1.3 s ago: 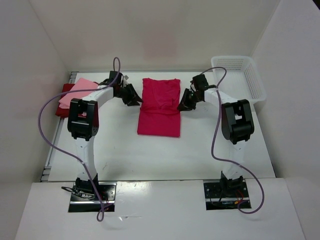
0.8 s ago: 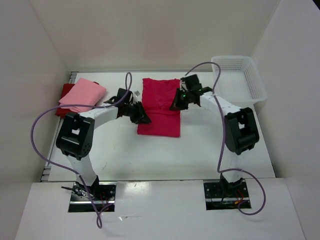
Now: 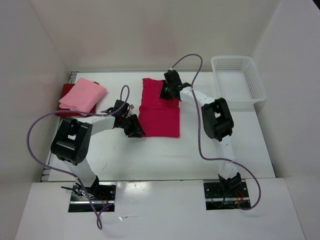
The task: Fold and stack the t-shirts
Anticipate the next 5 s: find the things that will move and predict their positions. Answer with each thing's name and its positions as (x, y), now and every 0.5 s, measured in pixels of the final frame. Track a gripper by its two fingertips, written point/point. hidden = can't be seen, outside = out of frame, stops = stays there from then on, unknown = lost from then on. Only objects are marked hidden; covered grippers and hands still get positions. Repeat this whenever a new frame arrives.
crimson t-shirt: (160, 108) (160, 108) (160, 108) (160, 110) (160, 125) (160, 123) (162, 117) (162, 117) (159, 102) (121, 93) (90, 93)
robot's left gripper: (141, 136)/(145, 134) (134, 131)/(139, 128) (137, 135)/(141, 133) (139, 135)/(139, 135) (131, 147)/(131, 147) (141, 103)/(141, 103) (139, 97)/(146, 92) (140, 118)/(148, 114) (156, 113)/(156, 113) (113, 72)/(113, 72) (78, 106)/(84, 93)
robot's right gripper: (160, 97)/(160, 97) (171, 114)/(172, 115) (176, 135)/(180, 137) (177, 137)/(177, 137) (178, 154)/(178, 154) (183, 109)/(183, 109) (182, 97)/(186, 100) (184, 106)/(191, 110) (188, 110)/(194, 115) (188, 115)/(194, 120) (183, 119)/(189, 124)

